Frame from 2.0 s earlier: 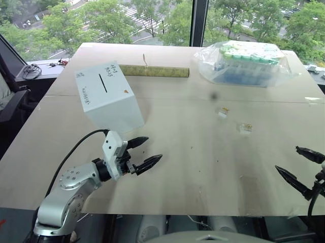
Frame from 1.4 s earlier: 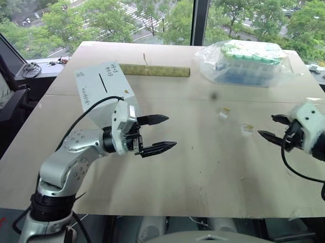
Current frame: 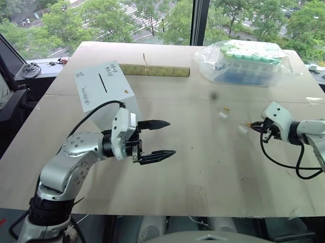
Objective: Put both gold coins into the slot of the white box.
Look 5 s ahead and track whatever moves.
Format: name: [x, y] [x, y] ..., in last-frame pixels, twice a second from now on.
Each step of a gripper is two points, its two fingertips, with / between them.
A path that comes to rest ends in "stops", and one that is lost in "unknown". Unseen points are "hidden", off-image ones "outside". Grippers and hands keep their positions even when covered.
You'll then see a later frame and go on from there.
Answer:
gold coin: [249, 125] [249, 119] [222, 109] [212, 106] [209, 107] [206, 107] [162, 51] hidden hidden hidden hidden
left gripper: [170, 124]/[176, 151] [174, 117]/[182, 142] [195, 103]/[199, 117] [202, 103]/[205, 111] [203, 104]/[205, 109] [204, 105]/[205, 107] [161, 50]/[162, 52] [101, 63]/[102, 64] [100, 76]/[101, 76] [101, 81]/[103, 81] [102, 82]/[103, 82]
right gripper: [251, 125]/[250, 126] [251, 119]/[250, 121] [225, 109]/[223, 111] [215, 105]/[213, 110] [212, 106]/[209, 113] [209, 106]/[205, 117] [244, 85]/[232, 114] [256, 56]/[246, 91] [256, 58]/[248, 93] [256, 62]/[248, 96] [255, 66]/[248, 100]

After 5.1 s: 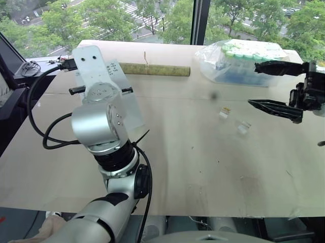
gold coin: [226, 109] [226, 109] [225, 109] [224, 108] [223, 108] [223, 108] [222, 102] [217, 92] [208, 100] [210, 103] [209, 106]
left gripper: [102, 83]/[104, 83] [97, 80]/[109, 79] [117, 85]/[138, 88] [169, 103]/[178, 116] [168, 106]/[177, 120] [166, 107]/[175, 120] [170, 102]/[179, 114] [182, 91]/[189, 100] [203, 97]/[206, 103] [205, 103]/[207, 105] [206, 104]/[207, 108]
right gripper: [254, 67]/[248, 101] [253, 70]/[245, 102] [245, 82]/[235, 105] [231, 102]/[220, 111] [232, 104]/[223, 111] [227, 105]/[222, 110] [223, 101]/[222, 103] [218, 91]/[217, 94] [210, 99]/[208, 102] [212, 103]/[210, 106] [211, 106]/[209, 109]

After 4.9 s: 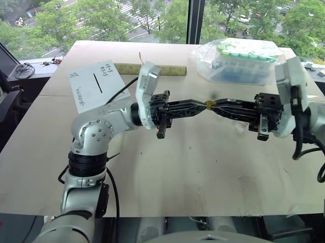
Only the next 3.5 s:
gold coin: [210, 105] [208, 109] [208, 109] [209, 107] [204, 88] hidden hidden hidden
left gripper: [206, 105]/[207, 107] [206, 103]/[207, 110] [205, 106]/[206, 109] [206, 106]/[207, 108] [200, 89]/[201, 90] [169, 75]/[170, 76] [135, 78]/[136, 78] [101, 81]/[102, 81]
right gripper: [212, 104]/[210, 107] [209, 108]/[207, 112] [210, 108]/[208, 111] [211, 104]/[208, 110] [233, 94]/[223, 118] [252, 82]/[240, 112] [254, 77]/[246, 109] [256, 72]/[251, 107]

